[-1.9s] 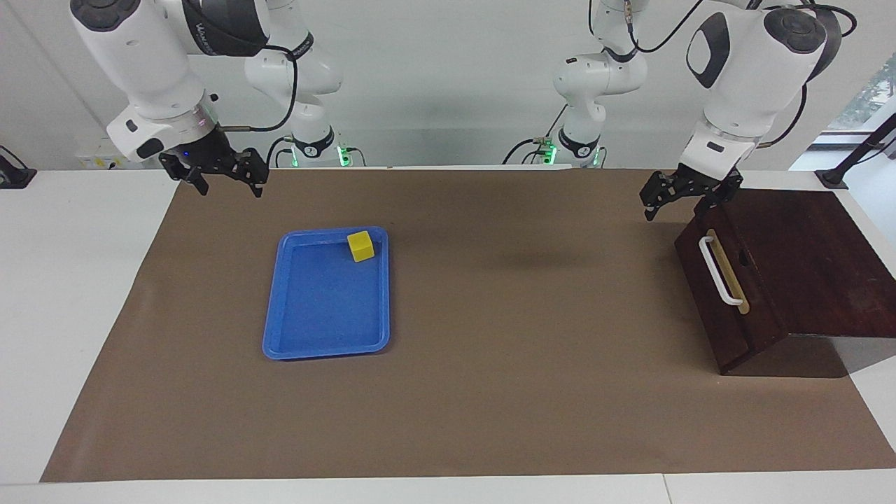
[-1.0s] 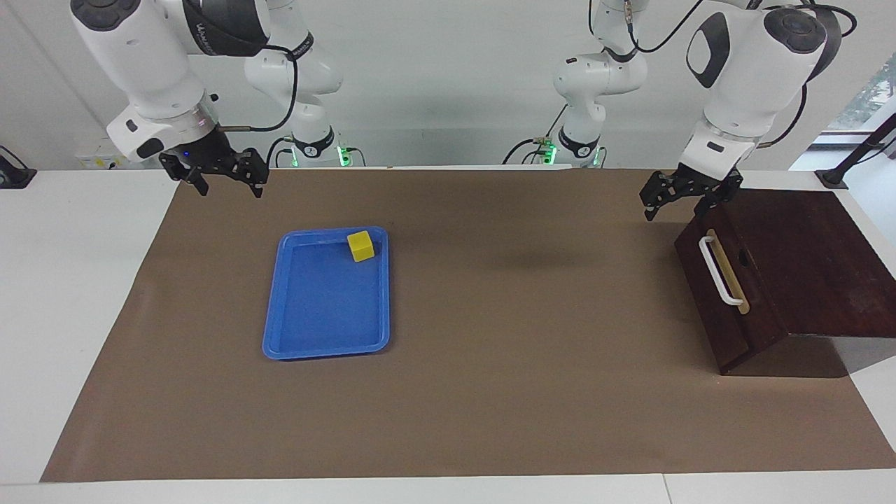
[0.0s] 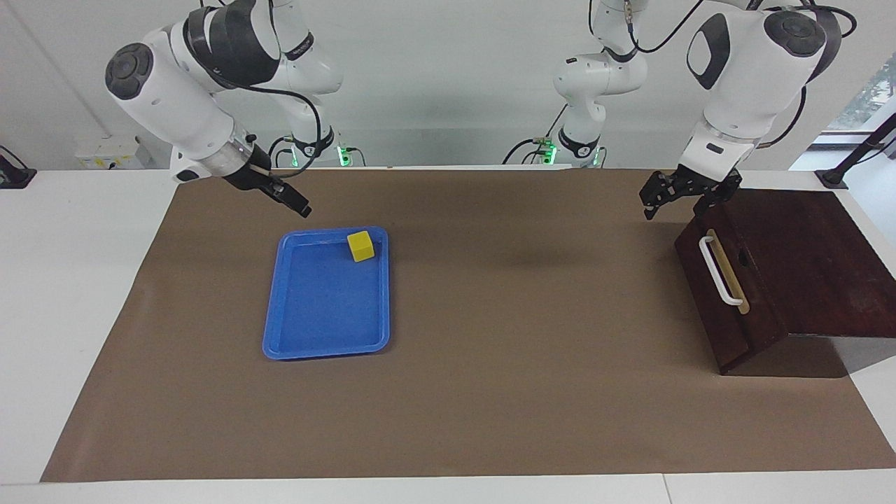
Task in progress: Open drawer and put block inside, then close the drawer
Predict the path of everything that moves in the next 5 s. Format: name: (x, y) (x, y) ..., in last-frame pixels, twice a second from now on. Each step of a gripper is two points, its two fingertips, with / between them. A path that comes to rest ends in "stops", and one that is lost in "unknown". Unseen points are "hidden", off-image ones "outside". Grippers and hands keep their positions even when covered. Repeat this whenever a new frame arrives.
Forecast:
wooden drawer with white handle: (770, 276) (770, 276) (770, 276) (770, 276) (770, 276) (766, 276) (743, 276) (721, 276) (712, 276) stops
robot's left gripper: (650, 216)/(695, 213) (655, 225)/(700, 220) (675, 262)/(723, 255) (685, 281)/(730, 272) (680, 285)/(724, 277) (674, 285)/(718, 278) (647, 287)/(692, 283) (621, 286)/(665, 284) (615, 283)/(659, 283) (617, 265)/(664, 262) (616, 244)/(663, 242)
robot's right gripper: (288, 199)/(313, 221) (328, 212)/(340, 240) (337, 215)/(348, 241) (336, 221)/(344, 248) (338, 225)/(347, 251) (341, 225)/(350, 252) (348, 224)/(360, 249) (351, 226)/(364, 249) (348, 227)/(361, 251) (348, 228)/(361, 251) (352, 236)/(359, 251)

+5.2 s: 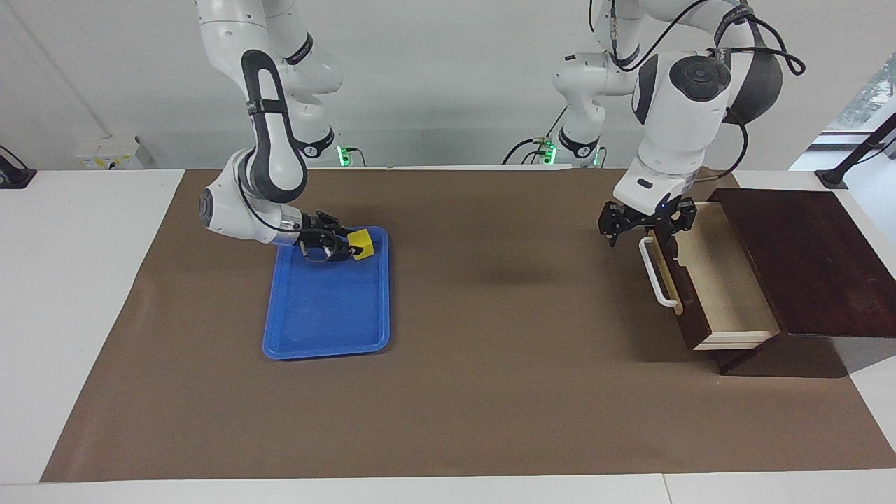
yellow block: (361, 245) (361, 245) (362, 246) (415, 233) (453, 227) (489, 220) stops
robot's left gripper: (614, 243)/(661, 241) (610, 239)/(657, 236) (600, 236)/(638, 220) (576, 237)/(590, 206) (567, 238)/(559, 203) (521, 229)/(514, 195) (513, 228)/(504, 194) (513, 229)/(504, 195) (511, 238)/(501, 203) (505, 235)/(499, 213) (505, 235)/(500, 215)
robot's right gripper: (352, 236)/(359, 251) (351, 240)/(357, 255) (354, 235)/(358, 254) (407, 219)/(411, 240) (453, 214)/(456, 235) (482, 208)/(485, 228) stops

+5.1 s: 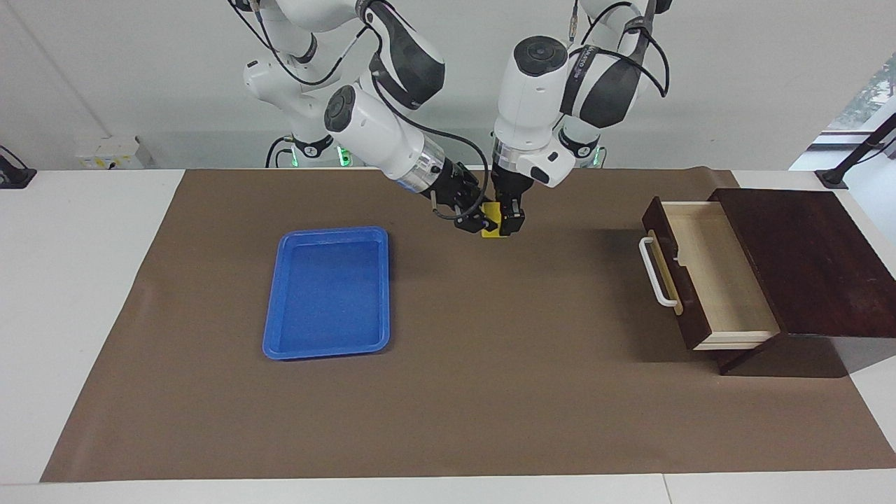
yellow block: (494, 220) (494, 220) (494, 220) (491, 221) (495, 222) (528, 229) (613, 241) (693, 248) (707, 255) (698, 260) (696, 260)
robot's left gripper: (505, 235)/(500, 215) (505, 235)/(500, 215) (504, 236)/(499, 216) (503, 236)/(498, 216) (506, 237)/(502, 217) (560, 252)/(554, 230) (653, 257)/(647, 235) (721, 263)/(714, 241) (718, 273)/(709, 251) (709, 276)/(699, 255) (707, 275)/(697, 255)
robot's right gripper: (487, 207)/(490, 227) (487, 208)/(490, 228) (486, 208)/(489, 229) (474, 205)/(476, 241) (393, 232)/(390, 270) (308, 223)/(330, 247) (251, 209)/(291, 219) (223, 188)/(270, 190) (190, 170)/(243, 166) (195, 190)/(246, 186) (192, 190)/(243, 188)

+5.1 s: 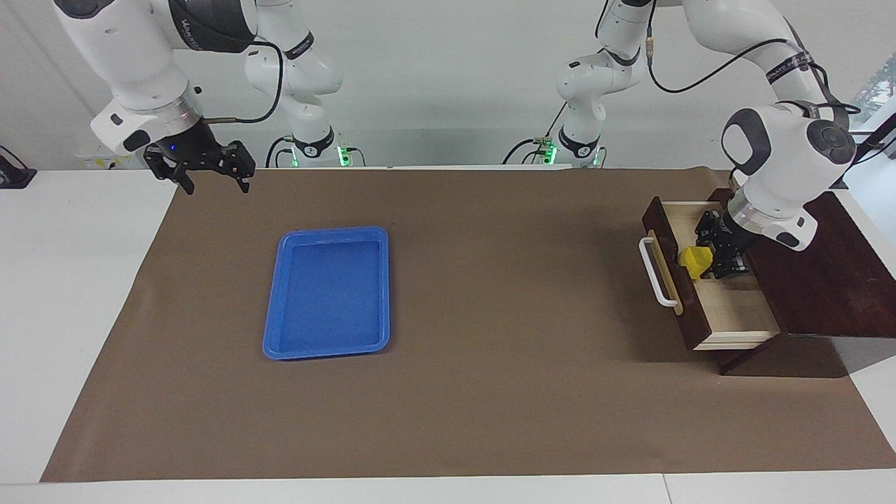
wooden drawer with white handle: (711, 276) (711, 276) (711, 276) (711, 276) (711, 276) (713, 275) (719, 274) (743, 275) (768, 276) stops
robot's left gripper: (704, 276)/(695, 255) (701, 276)/(692, 256) (702, 278)/(690, 248) (700, 266)/(687, 229) (650, 265)/(644, 228) (667, 278)/(659, 242) (681, 279)/(673, 243) (722, 276)/(711, 241) (737, 272)/(726, 238) (736, 274)/(726, 239) (690, 260)/(696, 227)

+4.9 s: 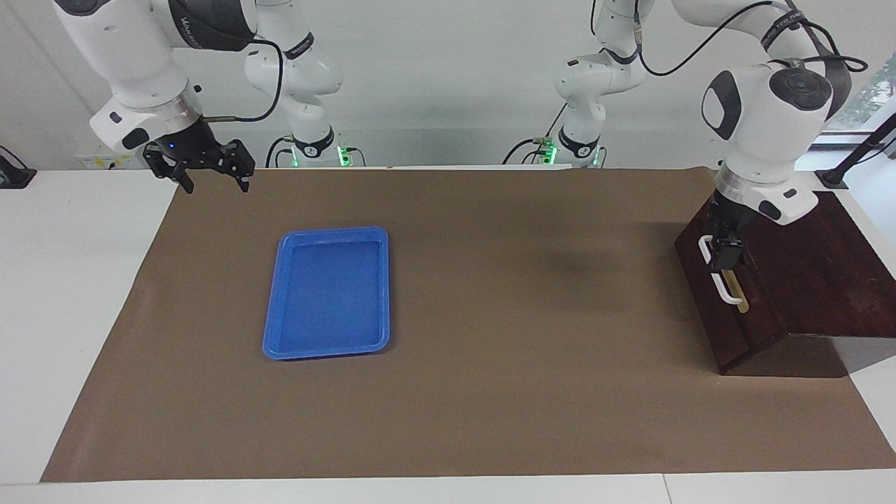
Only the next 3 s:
robot's left gripper: (702, 266)/(702, 231) (662, 237)/(692, 214) (673, 214)/(716, 204) (668, 209)/(712, 200) (662, 209)/(706, 201) (656, 207)/(700, 199) (650, 203)/(694, 197)

